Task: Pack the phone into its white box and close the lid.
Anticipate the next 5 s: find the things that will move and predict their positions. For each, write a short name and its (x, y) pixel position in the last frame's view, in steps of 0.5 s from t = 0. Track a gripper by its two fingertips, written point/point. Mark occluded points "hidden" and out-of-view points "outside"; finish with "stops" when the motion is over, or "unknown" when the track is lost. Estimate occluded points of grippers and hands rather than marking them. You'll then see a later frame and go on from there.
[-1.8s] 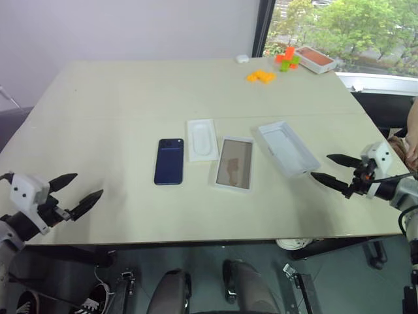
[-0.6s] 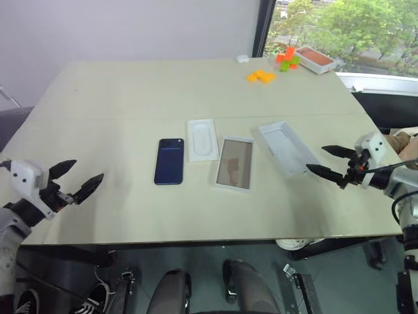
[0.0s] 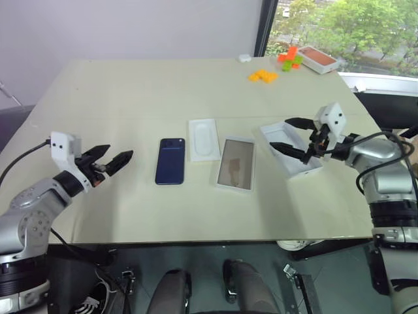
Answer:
white insert tray: (202, 140) (202, 140) (203, 140) (203, 139) (207, 141) (222, 147) (237, 153) (242, 155) (245, 161) stops
white box base with brown interior: (235, 164) (235, 164) (235, 164) (235, 164) (236, 164) (239, 164) (242, 164) (244, 165) stops
left gripper: (110, 145)/(133, 150) (153, 130)/(174, 131) (174, 134)/(189, 133) (195, 138)/(203, 136) (210, 141)/(214, 139) (219, 149)/(222, 147) (227, 157)/(230, 155) (230, 162)/(233, 161) (238, 162)/(244, 161) (193, 130)/(211, 138) (164, 122)/(184, 143)
right gripper: (284, 120)/(269, 143) (266, 126)/(254, 151) (266, 126)/(254, 151) (265, 126)/(253, 151) (266, 127)/(254, 152) (272, 130)/(261, 155) (279, 134)/(268, 158) (283, 135)/(272, 159) (282, 135)/(271, 158) (263, 139)/(258, 149) (244, 148)/(242, 150)

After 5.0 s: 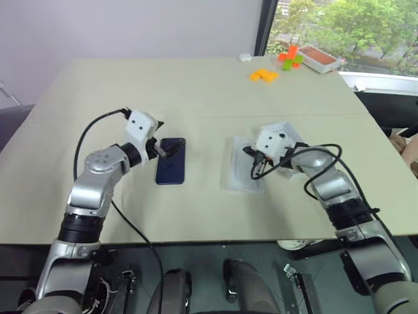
white insert tray: (247, 164) (240, 165) (234, 166) stops
white box base with brown interior: (247, 165) (240, 166) (234, 167) stops
left gripper: (164, 122)/(184, 143) (160, 119)/(182, 137) (159, 117)/(182, 135) (159, 132)/(175, 142) (159, 146)/(168, 148) (156, 157)/(161, 154) (155, 159)/(161, 155) (159, 160)/(167, 155) (167, 162)/(176, 157) (172, 164)/(178, 161) (168, 165)/(172, 163)
right gripper: (244, 148)/(242, 150) (231, 162)/(231, 164) (221, 166)/(221, 168) (207, 160)/(207, 162) (193, 153)/(193, 155) (186, 151)/(185, 153) (187, 157)/(187, 159) (186, 161)/(186, 163) stops

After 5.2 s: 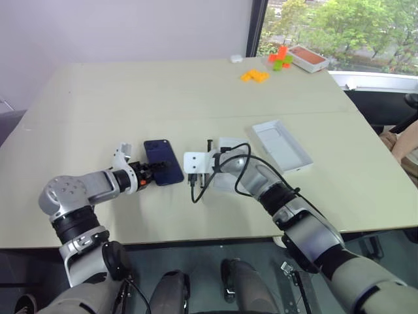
dark blue phone: (164, 162) (167, 156) (160, 151) (172, 149) (172, 149) (173, 150) (170, 138) (176, 139) (201, 154) (216, 164) (213, 166)
white insert tray: (234, 166) (234, 166) (237, 164) (238, 164) (238, 164) (233, 162) (215, 163) (209, 164) (210, 166) (215, 166) (214, 166)
white box base with brown interior: (234, 167) (234, 167) (237, 166) (238, 164) (238, 164) (233, 163) (215, 164) (209, 166) (210, 167) (215, 167) (214, 167)
left gripper: (167, 166)/(170, 164) (165, 167)/(168, 165) (159, 164)/(162, 162) (172, 162)/(174, 160) (172, 162)/(174, 160) (172, 163)/(174, 161) (170, 151)/(172, 149) (176, 153)/(178, 151) (197, 167)/(200, 166) (207, 163)/(210, 160) (196, 161)/(200, 158)
right gripper: (185, 164)/(185, 166) (187, 159)/(187, 162) (194, 133)/(191, 145) (226, 171)/(223, 197) (235, 180)/(235, 201) (231, 181)/(230, 189) (212, 183)/(210, 191) (206, 180)/(203, 203) (223, 150)/(217, 173) (227, 148)/(220, 169) (228, 143)/(221, 164)

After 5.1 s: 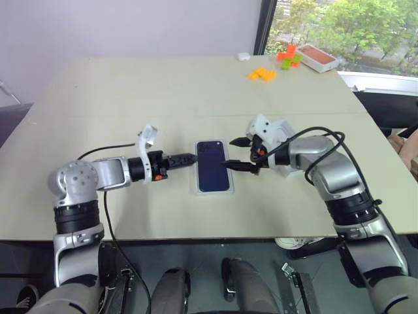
dark blue phone: (213, 166) (222, 167) (234, 168) (240, 169) stops
white insert tray: (214, 166) (223, 167) (234, 168) (240, 169) stops
white box base with brown interior: (214, 167) (223, 168) (235, 170) (240, 170) stops
white box lid with phone picture: (289, 148) (289, 148) (289, 148) (289, 148) (289, 148) (289, 148) (289, 148) (289, 148) (289, 148) (286, 146) (265, 132)
left gripper: (194, 160)/(198, 158) (201, 158)/(204, 156) (214, 166)/(216, 164) (218, 167)/(221, 167) (203, 156)/(213, 161) (189, 145)/(204, 154) (170, 141)/(187, 157) (177, 142)/(194, 158) (177, 143)/(195, 156) (178, 143)/(196, 156) (174, 139)/(193, 150)
right gripper: (229, 143)/(221, 164) (239, 148)/(233, 162) (250, 157)/(248, 163) (257, 161)/(255, 165) (261, 141)/(253, 155) (265, 122)/(250, 146) (276, 135)/(263, 152) (272, 154)/(262, 159) (269, 153)/(263, 156) (266, 151)/(263, 153) (250, 134)/(249, 136)

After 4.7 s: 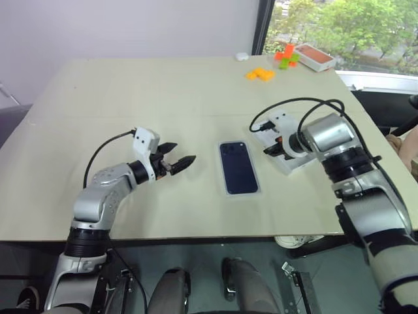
white box lid with phone picture: (285, 145) (252, 123) (220, 102) (203, 131) (207, 156) (213, 160) (224, 164) (230, 167) (230, 167) (235, 166) (242, 166)
left gripper: (178, 144)/(197, 156) (171, 136)/(191, 146) (165, 127)/(185, 137) (167, 128)/(187, 137) (182, 145)/(194, 151) (204, 154)/(206, 156) (222, 160)/(223, 161) (215, 158)/(216, 159) (198, 160)/(199, 161) (213, 174)/(215, 175) (221, 173)/(222, 174)
right gripper: (265, 150)/(263, 152) (240, 123)/(240, 126) (215, 97)/(217, 99) (199, 123)/(201, 126) (203, 148)/(204, 150) (208, 150)/(210, 152) (226, 140)/(228, 143) (243, 132)/(239, 138) (252, 140)/(246, 147) (257, 157)/(257, 158) (261, 161)/(260, 163)

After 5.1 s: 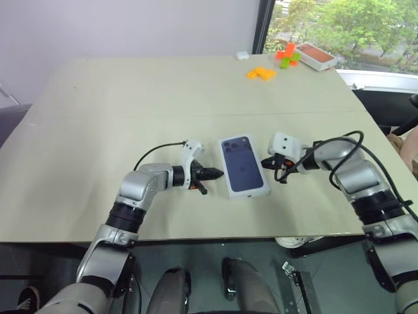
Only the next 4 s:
left gripper: (223, 173)/(224, 174) (223, 172)/(225, 173) (223, 171)/(224, 172) (216, 155)/(217, 156) (214, 144)/(215, 146) (212, 153)/(214, 155) (214, 155)/(216, 156) (219, 158)/(223, 162) (174, 138)/(193, 153)
right gripper: (261, 162)/(261, 164) (261, 161)/(261, 163) (265, 168)/(265, 170) (266, 135)/(265, 137) (262, 126)/(261, 128) (259, 148)/(259, 150) (252, 156)/(251, 158) (250, 158)/(248, 164) (257, 132)/(248, 151)

